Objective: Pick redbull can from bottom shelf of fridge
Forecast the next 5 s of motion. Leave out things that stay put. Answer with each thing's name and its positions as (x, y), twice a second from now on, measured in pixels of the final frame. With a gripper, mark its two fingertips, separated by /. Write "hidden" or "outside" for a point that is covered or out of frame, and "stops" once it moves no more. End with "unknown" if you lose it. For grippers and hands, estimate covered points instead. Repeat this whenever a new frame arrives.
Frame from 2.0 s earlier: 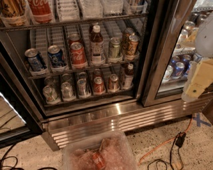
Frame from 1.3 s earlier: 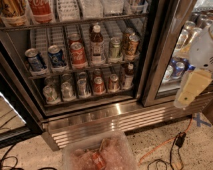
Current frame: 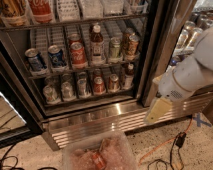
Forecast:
robot gripper: (146, 123)/(153, 80) (132, 132)/(141, 91) (126, 136)/(135, 96) (123, 137)/(133, 98) (115, 141)/(128, 105) (109, 142)/(124, 107) (105, 139)/(122, 107) (103, 138)/(120, 106) (96, 133)/(114, 104) (88, 130)/(109, 102) (84, 128)/(105, 100)

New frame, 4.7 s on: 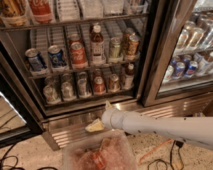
robot gripper: (86, 129)/(107, 101) (83, 128)/(104, 100) (81, 126)/(102, 99) (78, 120)/(100, 95) (76, 115)/(100, 93) (75, 114)/(99, 93) (73, 112)/(97, 90) (72, 110)/(94, 90) (72, 107)/(91, 90) (72, 104)/(90, 89) (73, 102)/(89, 89)

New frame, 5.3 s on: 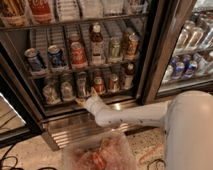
robot gripper: (76, 100)/(92, 87) (75, 98)/(92, 86) (73, 96)/(90, 85) (72, 96)/(90, 85) (73, 94)/(91, 84) (75, 92)/(89, 85) (76, 91)/(89, 85) (76, 90)/(87, 84) (76, 90)/(87, 84) stops

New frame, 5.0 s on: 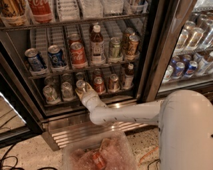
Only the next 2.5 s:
silver Red Bull can: (82, 88) (83, 88) (84, 89) (86, 90) (88, 92) (89, 94)
second silver Red Bull can: (82, 80) (82, 81) (82, 84) (82, 87) stops
robot gripper: (76, 90)/(86, 83) (76, 90)/(87, 83) (78, 92)/(88, 84) (80, 95)/(90, 86) (82, 97)/(92, 88) (83, 99)/(93, 89)

